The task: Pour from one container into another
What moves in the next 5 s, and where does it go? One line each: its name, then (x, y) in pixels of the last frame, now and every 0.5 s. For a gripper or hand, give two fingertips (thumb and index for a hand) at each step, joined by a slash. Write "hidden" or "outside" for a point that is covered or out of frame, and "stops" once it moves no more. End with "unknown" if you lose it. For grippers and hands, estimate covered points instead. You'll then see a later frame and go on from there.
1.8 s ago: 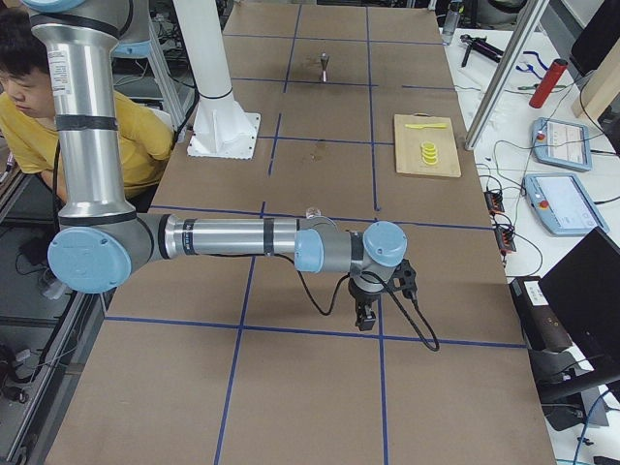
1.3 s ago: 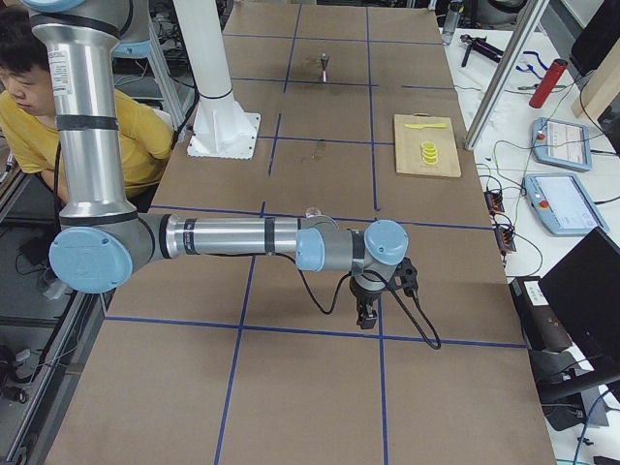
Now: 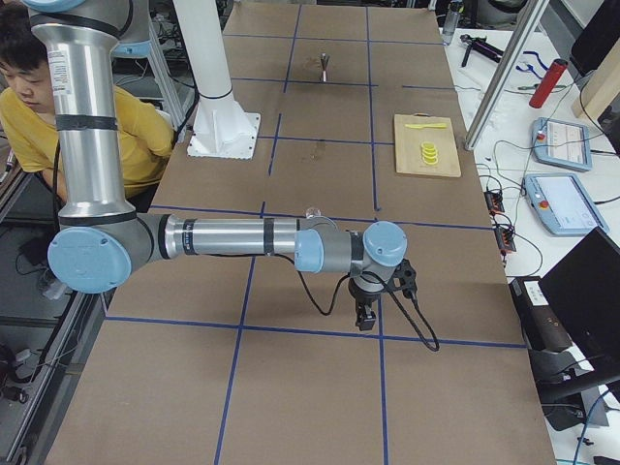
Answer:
robot's left gripper: outside/(353, 4) (363, 5)/(352, 9) (361, 21)/(351, 27) (350, 28)/(341, 32) (337, 42)/(332, 46) (327, 48)/(323, 53) (319, 51)/(314, 58) (316, 59)/(311, 66) (317, 63)/(312, 70) (317, 66)/(312, 74) (321, 64)/(317, 72)
robot's right gripper: (353, 291)/(359, 323) (358, 284)/(367, 316) (361, 278)/(370, 310) (360, 278)/(371, 310) (356, 280)/(367, 311) (353, 279)/(364, 310) (349, 277)/(360, 308) (345, 279)/(355, 311) stops

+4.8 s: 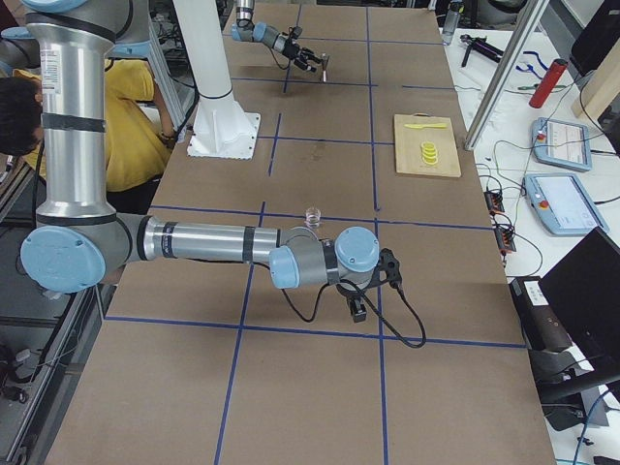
steel jigger: (325, 67) (325, 67) (325, 67) (325, 67) (325, 67) (325, 66) (326, 62) stops
robot's left gripper: (319, 65)/(314, 73) (324, 63)/(320, 72) (326, 66)/(323, 75) (327, 68)/(324, 77) (328, 69)/(325, 77) (329, 72)/(328, 74) (332, 67)/(331, 70) stops
robot's right gripper: (345, 281)/(354, 313) (347, 278)/(358, 310) (348, 278)/(359, 310) (349, 278)/(359, 310) (349, 278)/(359, 310) (349, 278)/(359, 309) (352, 272)/(362, 304) (357, 222)/(369, 251) (346, 172)/(356, 195) (332, 144)/(334, 167) (314, 145)/(314, 166)

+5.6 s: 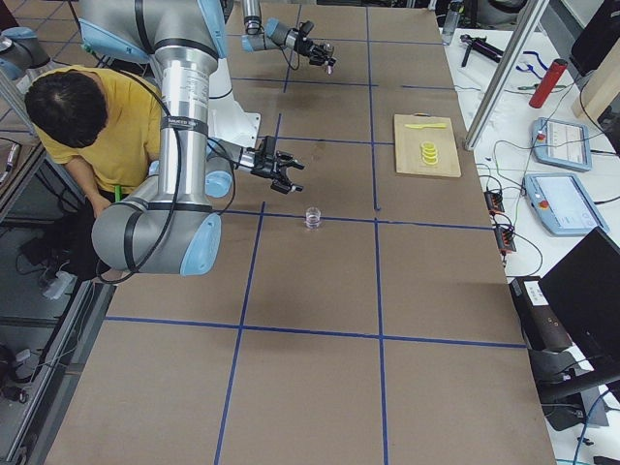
robot's right gripper: (304, 170)/(303, 190) (305, 190)/(303, 210) (305, 203)/(303, 223) (304, 206)/(302, 226) (305, 210)/(303, 229) (311, 211)/(308, 230) (315, 212)/(312, 231) stops

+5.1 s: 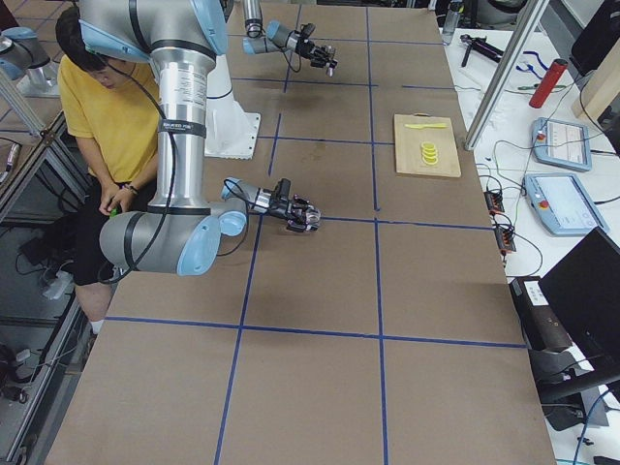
steel jigger: (330, 61) (330, 67) (330, 74) (331, 82) (334, 90) (337, 97) (337, 103) (336, 106) stops
small clear glass cup: (313, 217) (316, 197) (319, 172) (322, 149) (324, 128) (327, 106) (331, 93) (337, 92) stops
robot's left gripper: (336, 67)/(334, 70) (335, 67)/(334, 70) (335, 74)/(333, 76) (339, 89)/(337, 92) (353, 99)/(350, 102) (349, 107)/(345, 109) (342, 112)/(338, 113) (341, 114)/(337, 116) stops
robot's right gripper: (319, 213)/(317, 229) (321, 211)/(321, 220) (325, 180)/(326, 189) (326, 148)/(328, 156) (327, 121)/(330, 129) (327, 106)/(331, 113) (335, 97)/(339, 103) (343, 95)/(347, 99) stops

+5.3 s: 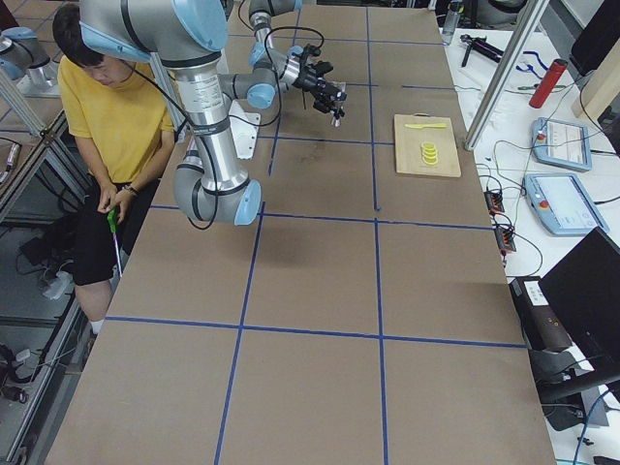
human hand on the left: (113, 201)/(108, 212) (113, 201)/(108, 212) (113, 201)/(108, 212) (103, 173)/(99, 183) (77, 95)/(77, 102) (50, 19)/(55, 23) outside outside outside outside outside
robot's right gripper: (341, 97)/(346, 99) (343, 92)/(348, 93) (345, 92)/(350, 92) (345, 94)/(351, 92) (345, 96)/(351, 93) (346, 96)/(352, 92) stops

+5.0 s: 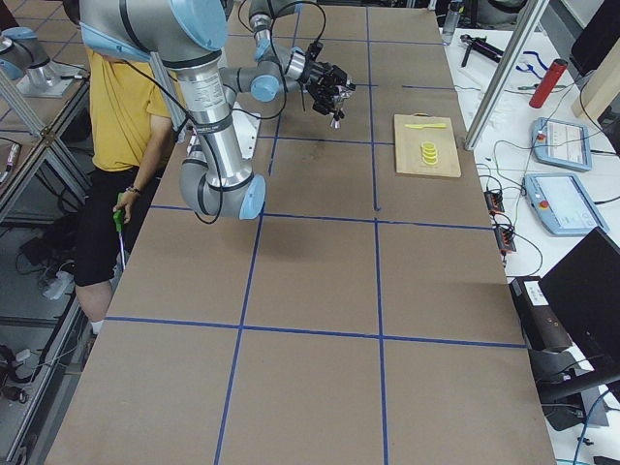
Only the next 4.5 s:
steel jigger: (336, 111) (336, 111) (336, 111) (336, 111) (336, 110) (337, 103) (340, 83) (343, 63) (342, 51) (338, 44)
small clear glass cup: (347, 88) (347, 88) (347, 88) (346, 87) (345, 87) (343, 93) (340, 115) (336, 136) (335, 146) (334, 151)
robot's left gripper: (342, 120)/(338, 122) (342, 120)/(338, 122) (342, 121)/(338, 122) (342, 120)/(338, 122) (342, 120)/(338, 122) (342, 114)/(338, 116) (347, 97)/(343, 99) (351, 69)/(348, 72) (348, 49)/(347, 52) (343, 48)/(341, 50)
robot's right gripper: (349, 97)/(355, 90) (350, 97)/(356, 89) (350, 97)/(356, 89) (349, 96)/(355, 90) (347, 93)/(352, 91) (346, 95)/(349, 99) (341, 122)/(344, 130) (340, 142)/(342, 150) (339, 153)/(340, 162) (339, 153)/(340, 162)

